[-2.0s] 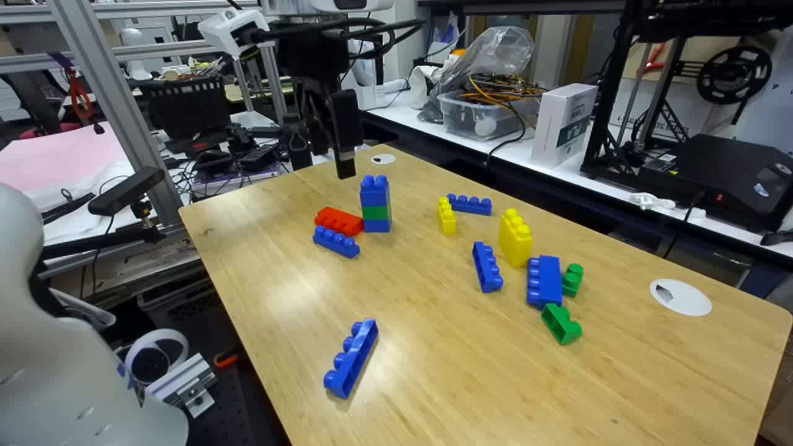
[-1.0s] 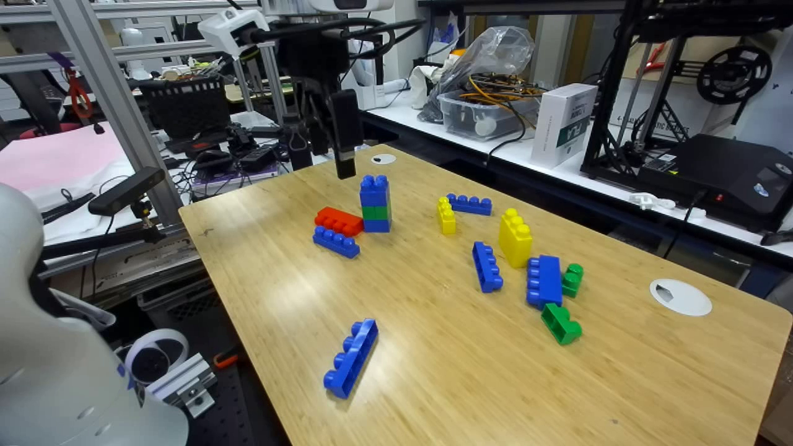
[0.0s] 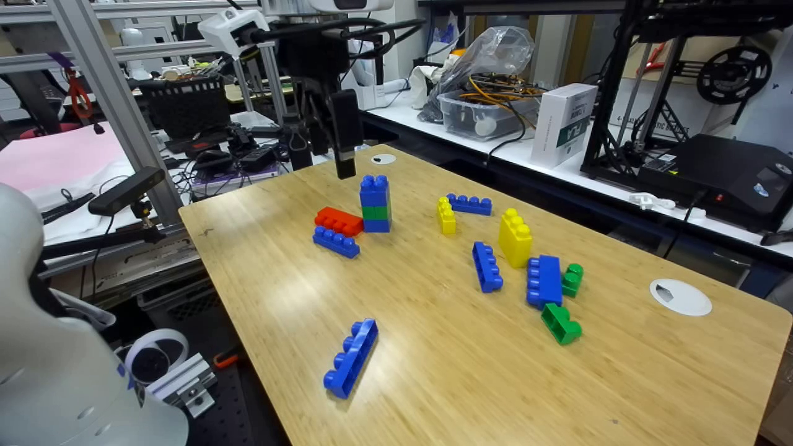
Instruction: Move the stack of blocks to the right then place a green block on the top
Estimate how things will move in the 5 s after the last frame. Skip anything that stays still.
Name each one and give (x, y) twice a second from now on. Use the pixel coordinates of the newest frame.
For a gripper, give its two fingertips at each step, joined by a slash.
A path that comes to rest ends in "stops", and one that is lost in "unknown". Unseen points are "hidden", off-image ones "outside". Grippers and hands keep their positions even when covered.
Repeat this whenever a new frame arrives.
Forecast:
gripper: (349, 175)/(323, 155) (349, 175)/(323, 155) (349, 175)/(323, 155) (349, 176)/(323, 155) (357, 175)/(337, 153) (365, 147)/(350, 129) (395, 163)/(381, 144) (398, 167)/(391, 148) (386, 173)/(388, 155) (373, 179)/(380, 163) (369, 185)/(375, 169)

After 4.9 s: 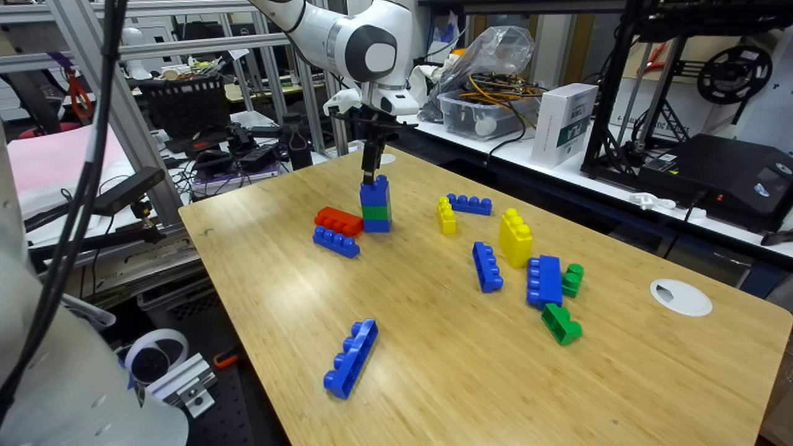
blue and green block stack: (375, 204) (375, 204) (375, 204) (375, 204) (375, 206) (386, 210) (396, 215) (404, 227) (405, 248) (401, 260) (401, 261)
gripper: (370, 184)/(375, 169) (368, 189)/(374, 174) (370, 193)/(373, 178) (374, 200)/(375, 184) (376, 203)/(376, 191) (385, 205)/(385, 194) (397, 211)/(395, 198) (405, 226)/(404, 209) (405, 252)/(405, 231) (403, 263)/(403, 242) (403, 263)/(402, 243)

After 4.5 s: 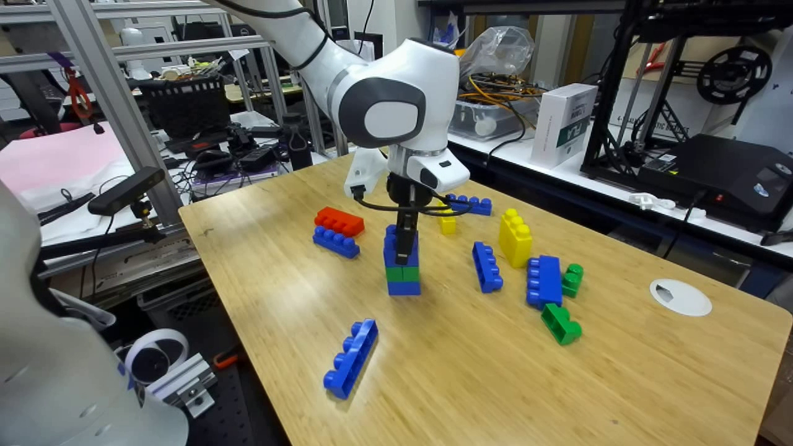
gripper: (403, 263)/(403, 242) (403, 263)/(403, 243) (401, 261)/(398, 234) (386, 210)/(379, 186) (428, 197)/(402, 173) (471, 241)/(439, 212) (506, 265)/(473, 232) (517, 268)/(485, 234) (517, 268)/(485, 233) (517, 268)/(485, 233) (538, 256)/(504, 223)

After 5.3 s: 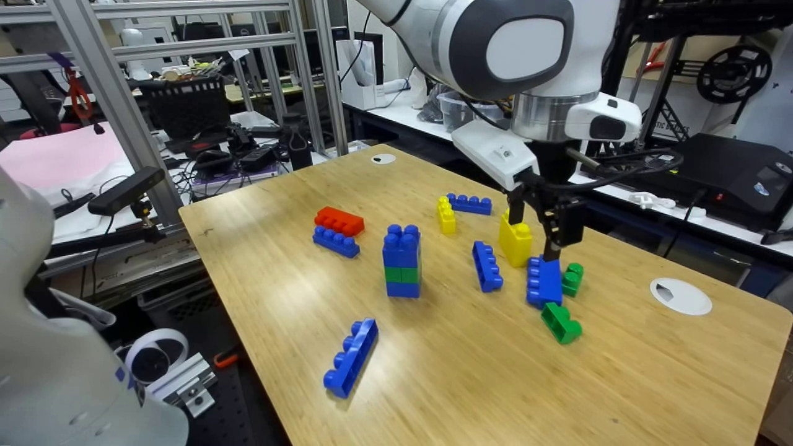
gripper: (551, 260)/(516, 227) (548, 283)/(515, 248) (550, 302)/(517, 267) (556, 321)/(524, 286) (563, 334)/(531, 298) (557, 344)/(527, 307) (559, 343)/(529, 307) (562, 344)/(532, 308) (577, 342)/(546, 307) (588, 339)/(556, 304) (586, 339)/(554, 303)

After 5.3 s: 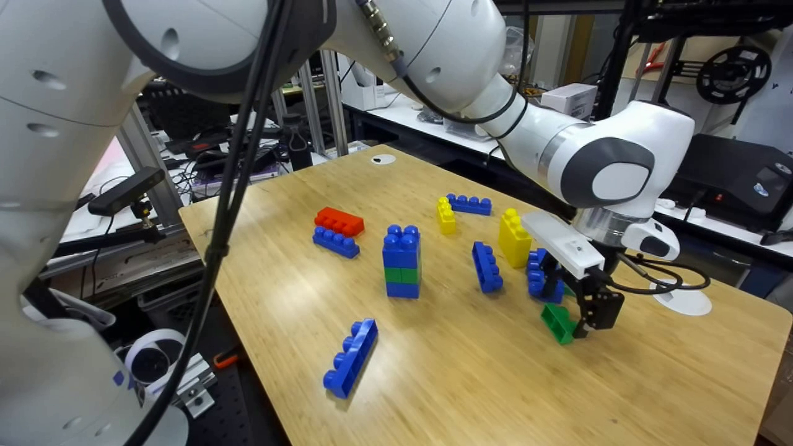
green two-stud block: (561, 323) (561, 323) (561, 323) (561, 323) (561, 323) (561, 323) (561, 323) (561, 323) (560, 323) (580, 307) (612, 279)
gripper: (579, 337)/(546, 301) (574, 337)/(541, 300) (574, 332)/(542, 296) (578, 331)/(545, 295) (579, 330)/(546, 294) (579, 331)/(547, 294) (578, 344)/(547, 306) (586, 342)/(556, 305) (580, 339)/(561, 314) (585, 338)/(565, 313) (638, 293)/(609, 271)

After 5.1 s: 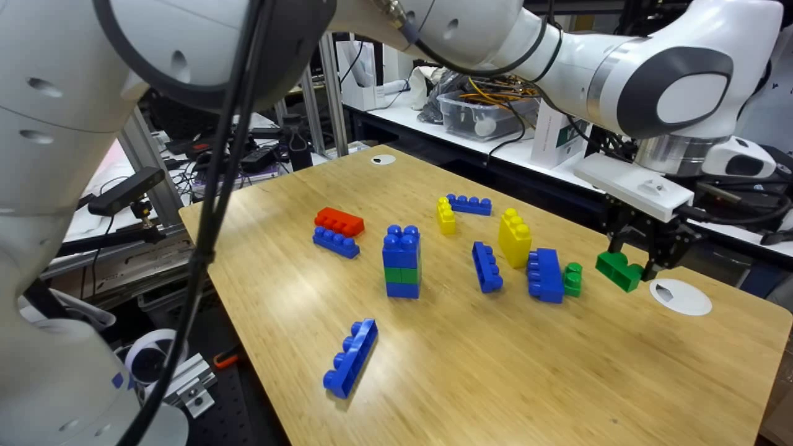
green two-stud block: (621, 271) (598, 256) (567, 250) (537, 244) (511, 239) (496, 234) (476, 222) (458, 214) (446, 213) (444, 213) (436, 218)
gripper: (647, 280)/(615, 258) (626, 259)/(591, 241) (570, 263)/(535, 246) (542, 247)/(507, 234) (530, 240)/(496, 229) (514, 238)/(481, 225) (496, 227)/(465, 211) (477, 216)/(446, 202) (464, 212)/(432, 203) (462, 213)/(430, 203) (455, 219)/(423, 207)

